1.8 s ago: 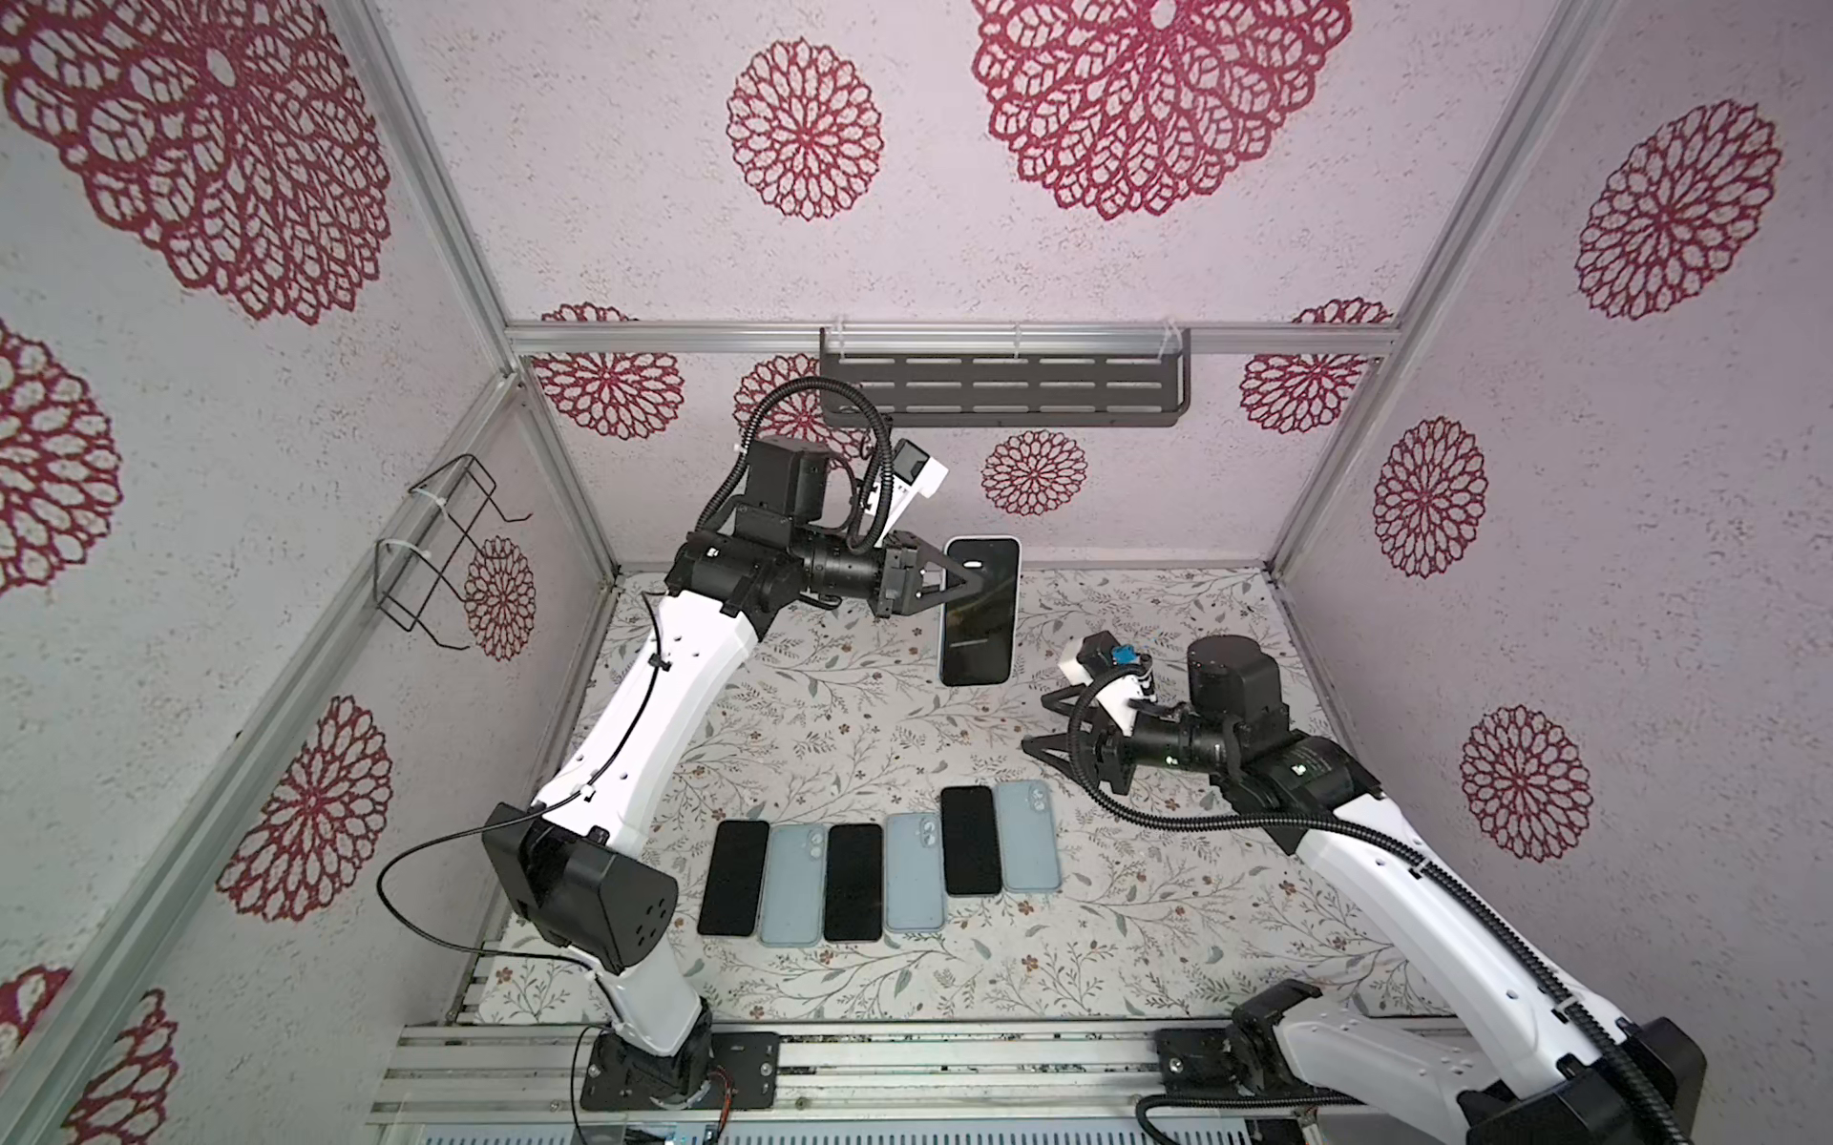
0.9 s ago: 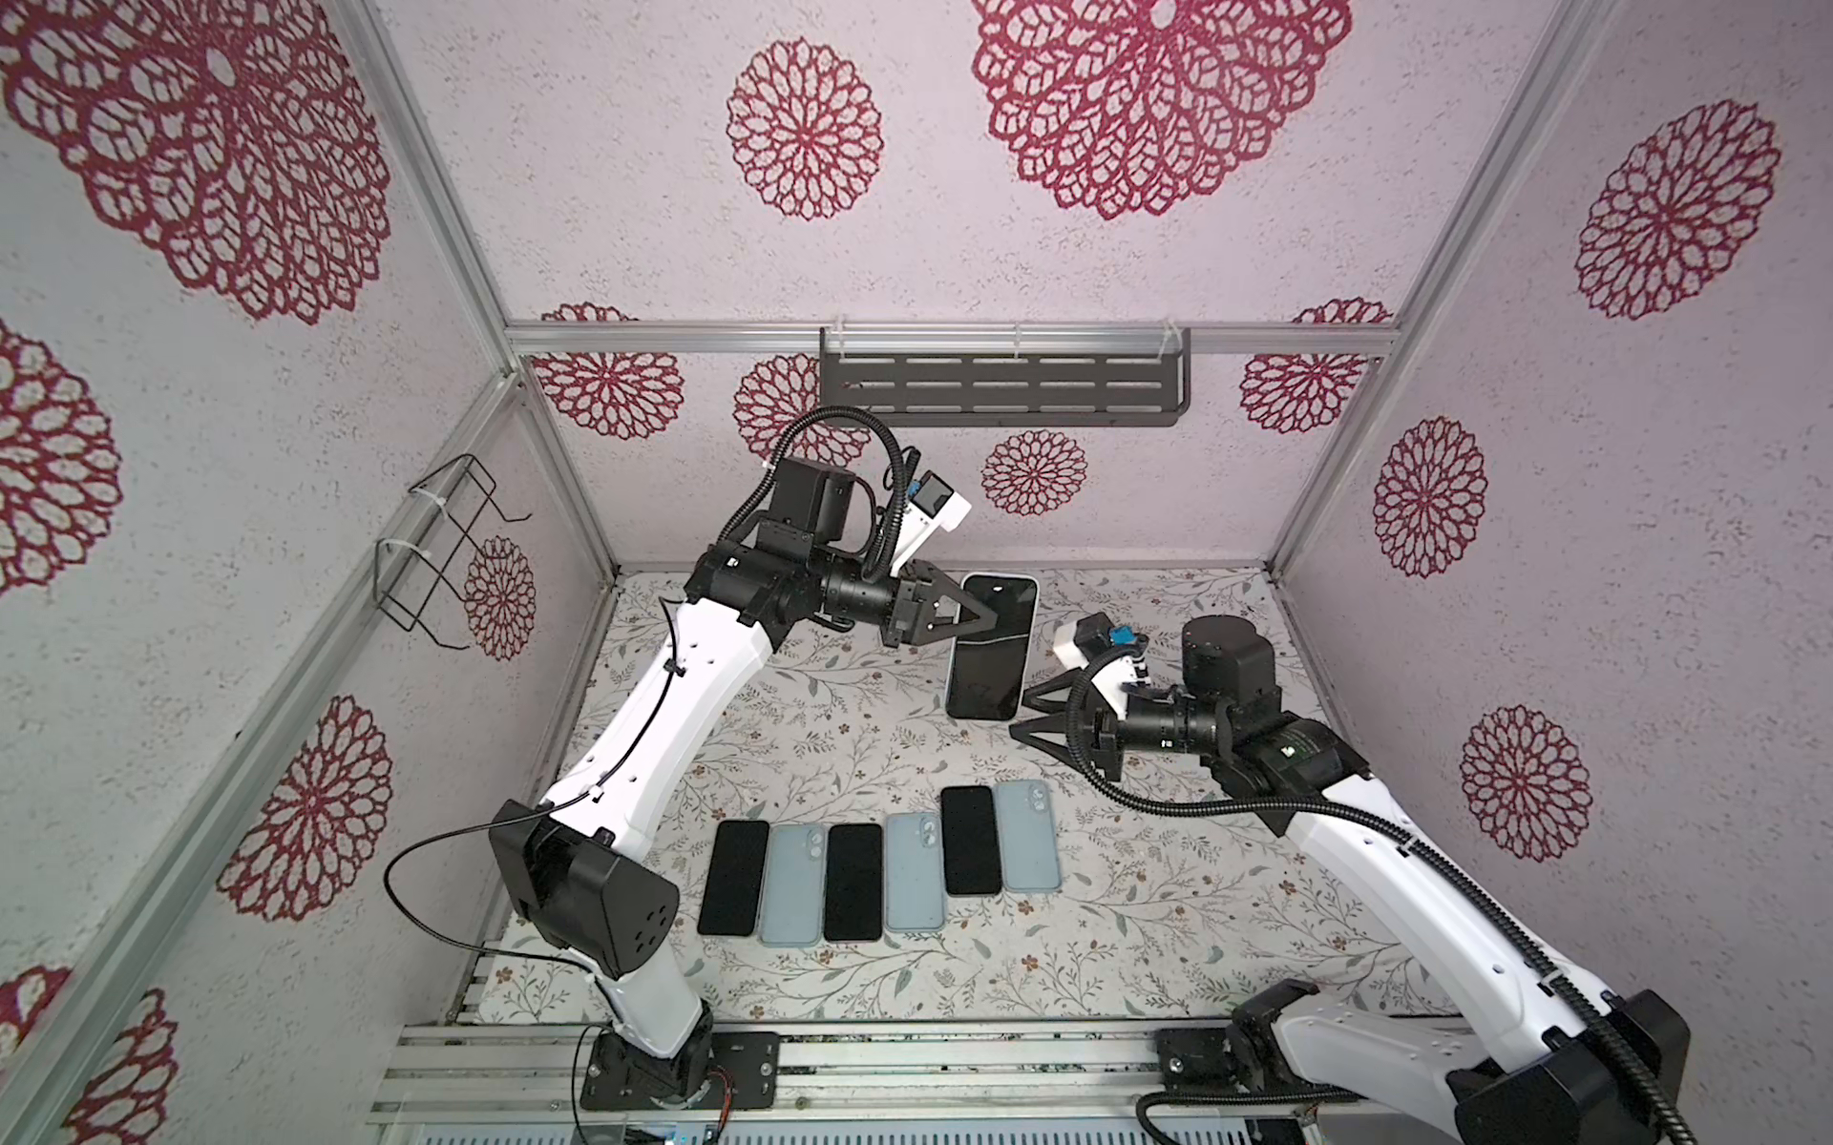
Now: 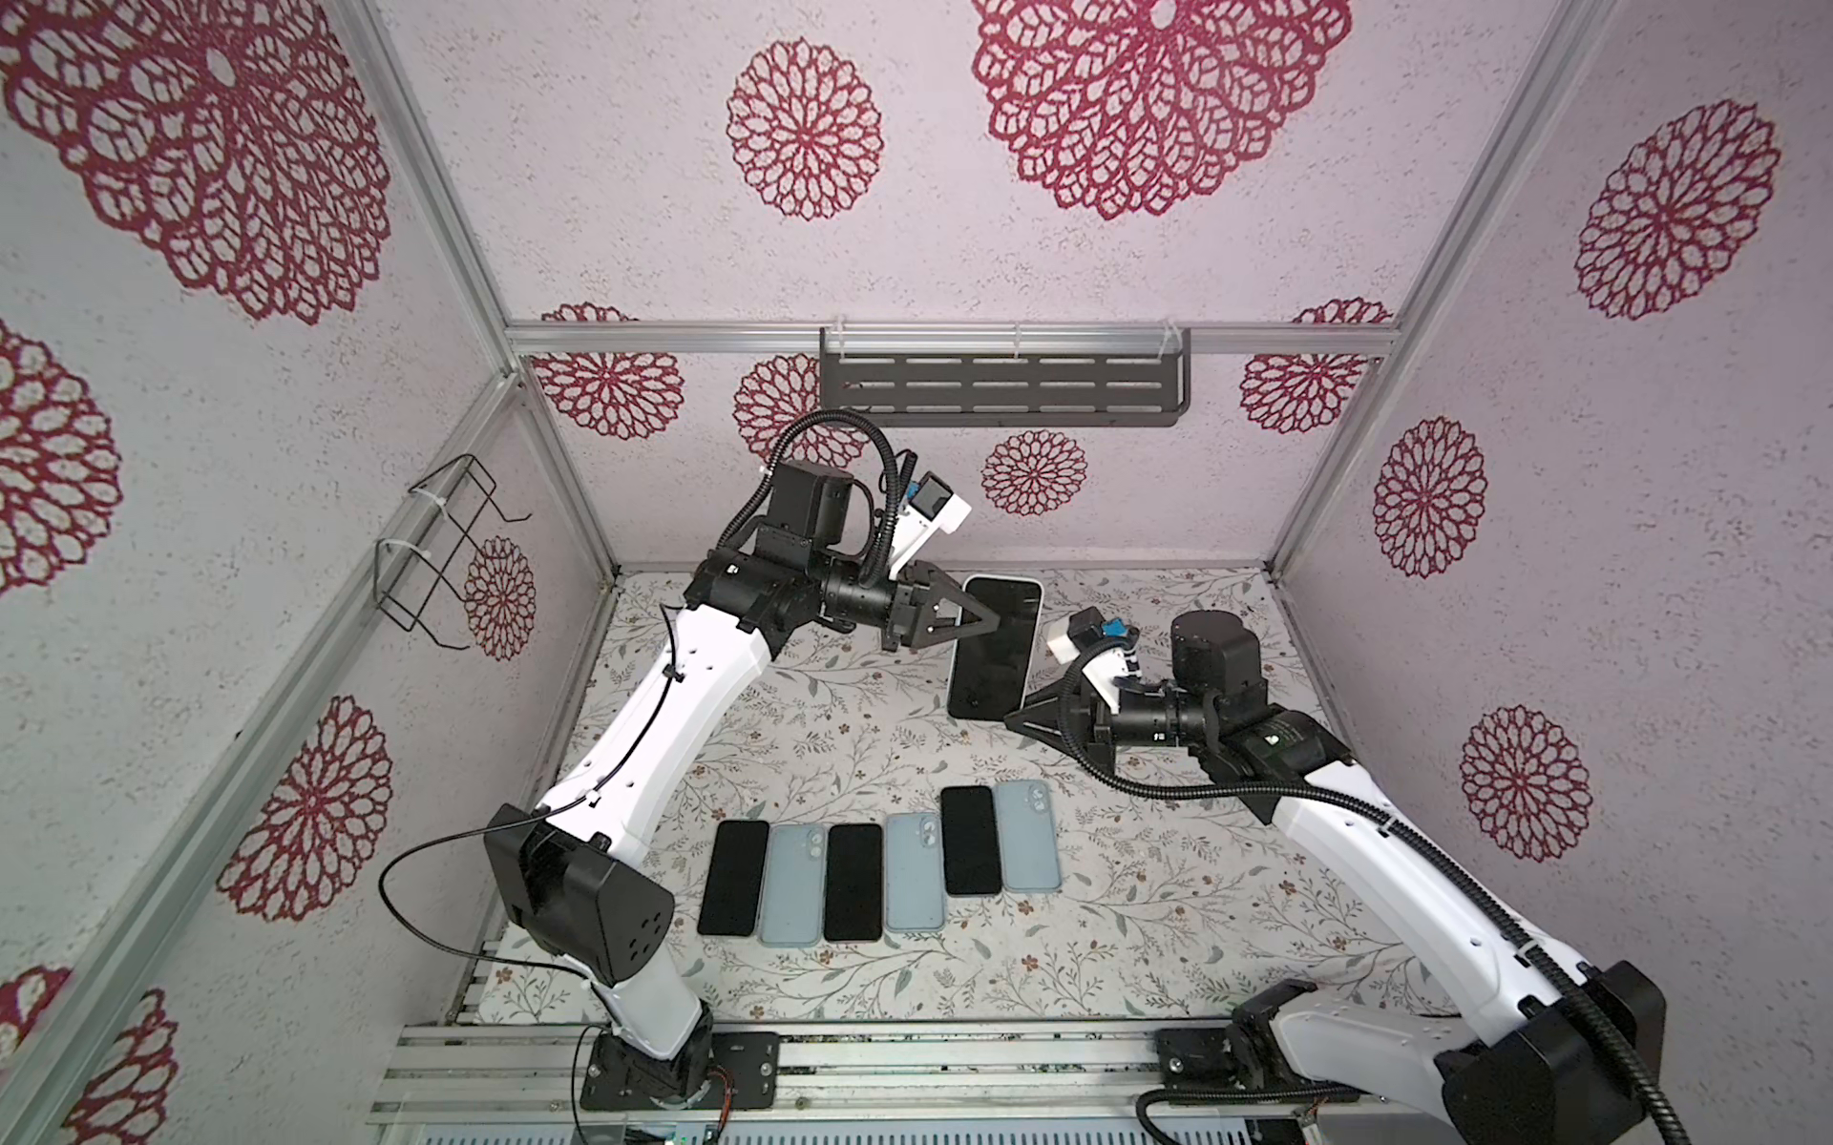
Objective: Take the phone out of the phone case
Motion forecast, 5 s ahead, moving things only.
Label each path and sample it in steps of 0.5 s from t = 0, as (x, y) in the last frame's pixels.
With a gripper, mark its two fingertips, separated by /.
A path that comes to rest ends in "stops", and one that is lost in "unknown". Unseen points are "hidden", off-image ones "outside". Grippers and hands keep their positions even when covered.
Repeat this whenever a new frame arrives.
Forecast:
black smartphone: (994, 647) (1001, 640) (1007, 631) (987, 589) (986, 581) (990, 584) (993, 586) (993, 581) (1007, 596) (1045, 668) (1081, 737)
light blue phone case: (994, 647) (1001, 640) (1007, 631) (987, 591) (986, 584) (990, 587) (993, 589) (993, 584) (1007, 598) (1045, 670) (1081, 740)
robot's left gripper: (996, 619)/(997, 623) (1005, 611)/(1006, 614) (1030, 597)/(1031, 597) (993, 550)/(993, 547) (976, 554)/(977, 549) (986, 551)/(987, 546) (991, 548)/(991, 544) (990, 543)/(991, 539) (994, 552)/(995, 548) (1025, 604)/(1027, 599) (1071, 732)/(1091, 711)
robot's right gripper: (1007, 722)/(1009, 712) (1006, 724)/(1007, 715) (991, 713)/(991, 710) (1023, 757)/(1044, 721) (1022, 682)/(1038, 669) (1025, 663)/(1036, 657) (1027, 657)/(1036, 652) (1026, 653)/(1033, 649) (1024, 656)/(1029, 654) (1039, 683)/(1040, 683) (1095, 791)/(1098, 793)

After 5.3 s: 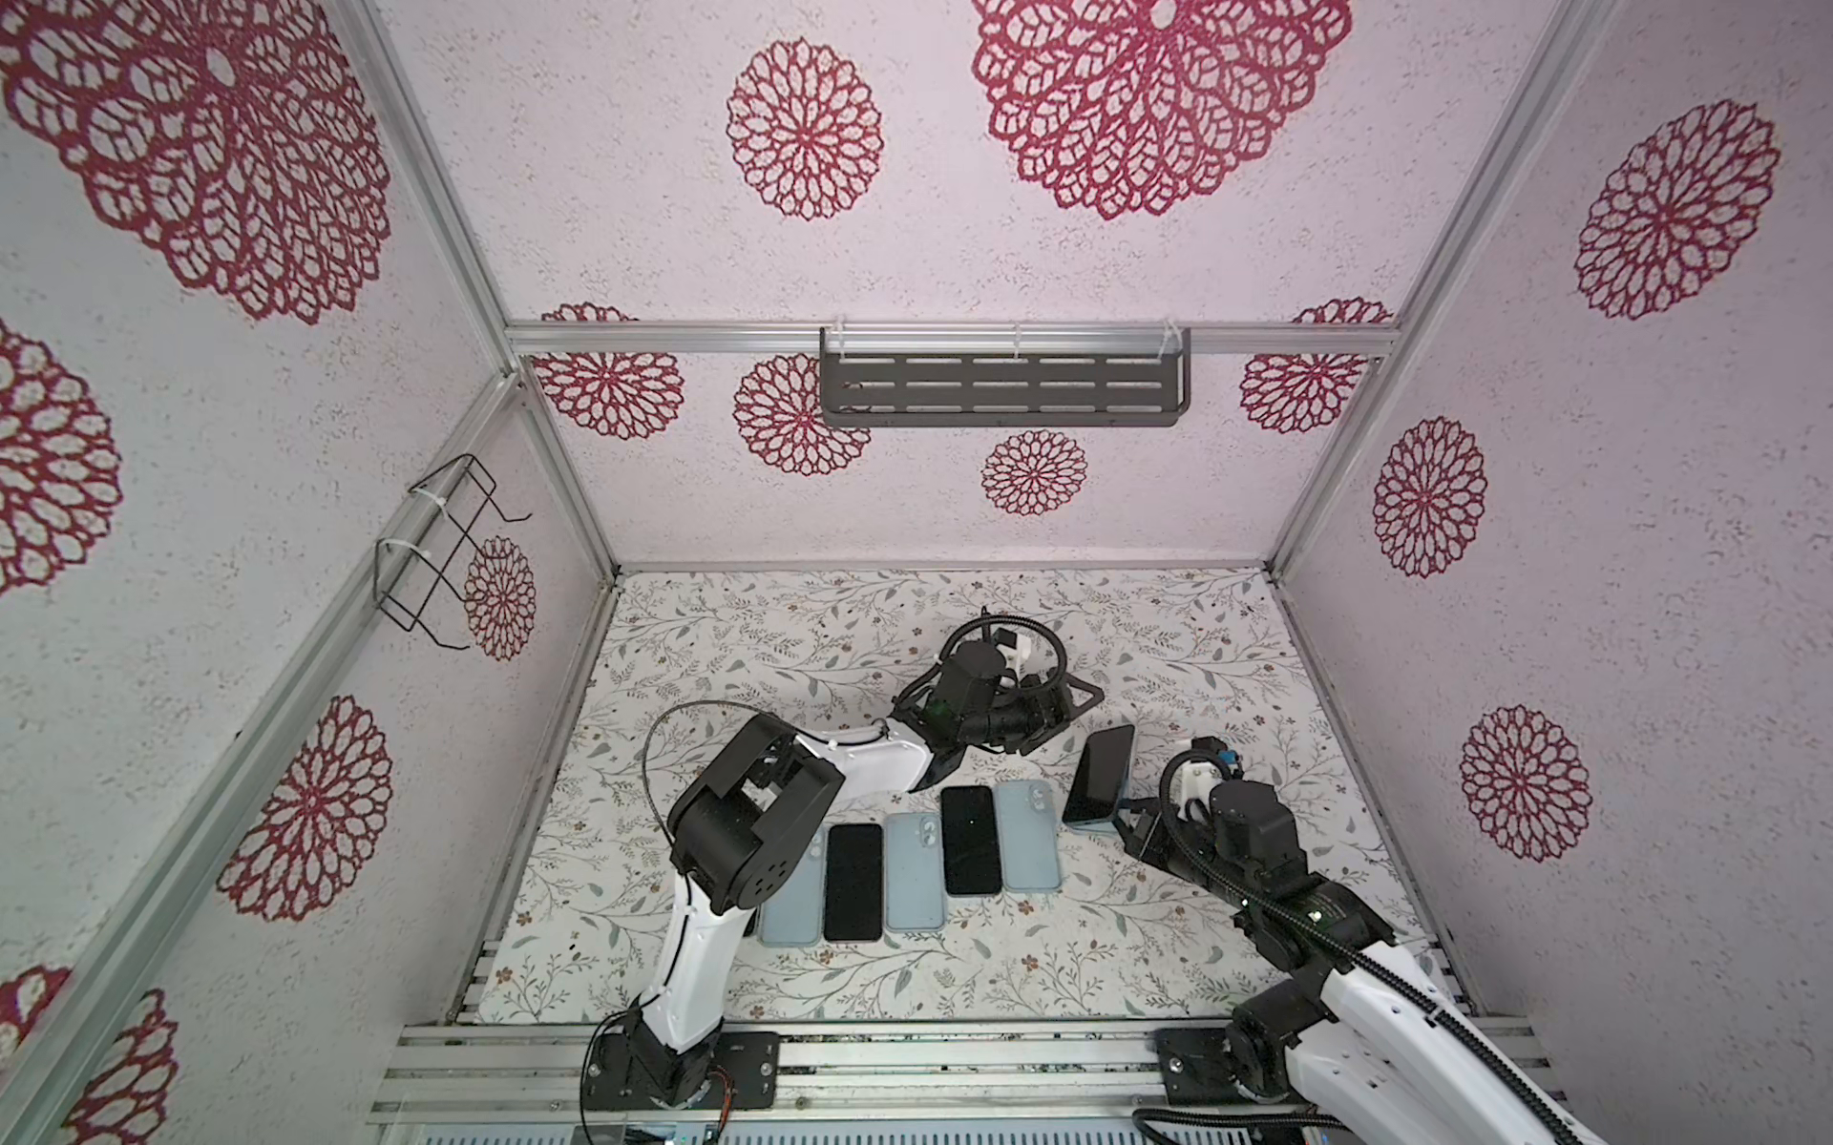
black smartphone: (1100, 773) (1117, 787) (1115, 789) (1115, 791) (1117, 792) (1125, 788) (1085, 807) (1077, 816) (1083, 822) stops
light blue phone case: (1100, 776) (1117, 790) (1115, 792) (1117, 794) (1121, 795) (1133, 791) (1217, 752) (1258, 715) (1259, 710) (1260, 705) (1268, 728)
robot's left gripper: (1069, 722)/(1102, 696) (1062, 744)/(1110, 752) (1080, 803)/(1116, 838) (1087, 809)/(1114, 840) (1091, 806)/(1105, 822) (1087, 797)/(1093, 803) (1089, 811)/(1094, 817) (1094, 827)/(1098, 833) (1104, 843)/(1106, 850) (1095, 856)/(1109, 887) (1020, 813)/(1073, 869)
robot's right gripper: (1108, 807)/(1112, 809) (1124, 817)/(1128, 819) (1119, 820)/(1123, 823) (1114, 820)/(1118, 822) (1109, 823)/(1112, 826) (1132, 825)/(1135, 828) (1216, 796)/(1220, 800) (1292, 715)/(1298, 718) (1280, 718)/(1286, 721) (1269, 732)/(1275, 735) (1277, 763)/(1282, 766)

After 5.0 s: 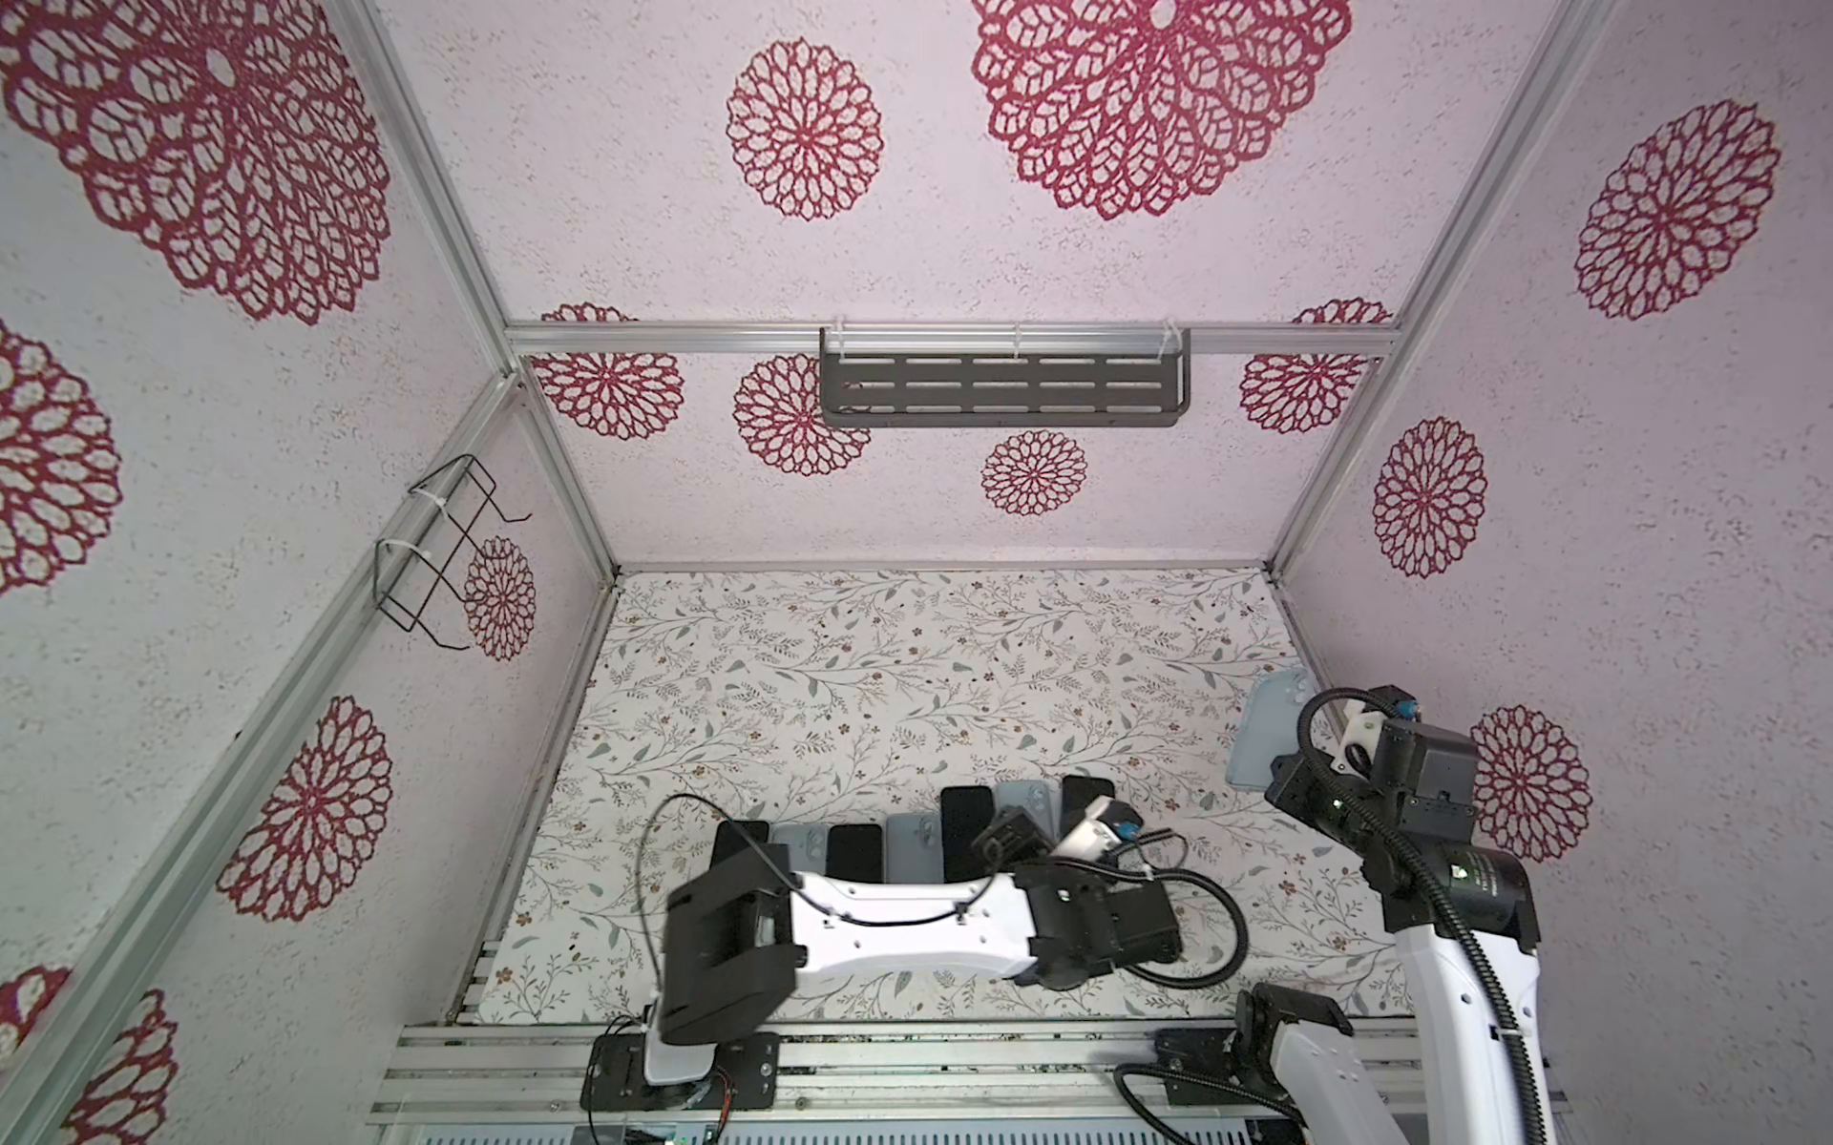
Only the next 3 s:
light blue phone case: (1269, 730) (1191, 799) (1154, 824) (1143, 823) stops
robot's left gripper: (1004, 811)/(1059, 866) (844, 774)/(923, 800) (779, 730)/(864, 735) (771, 714)/(856, 716) (730, 719)/(813, 709) (616, 773)/(691, 745) (630, 723)/(701, 706)
robot's right gripper: (1276, 764)/(1282, 768) (1200, 830)/(1205, 833) (1165, 856)/(1171, 858) (1148, 852)/(1154, 854) (1134, 818)/(1205, 840) (1211, 774)/(1288, 795) (1195, 722)/(1269, 738)

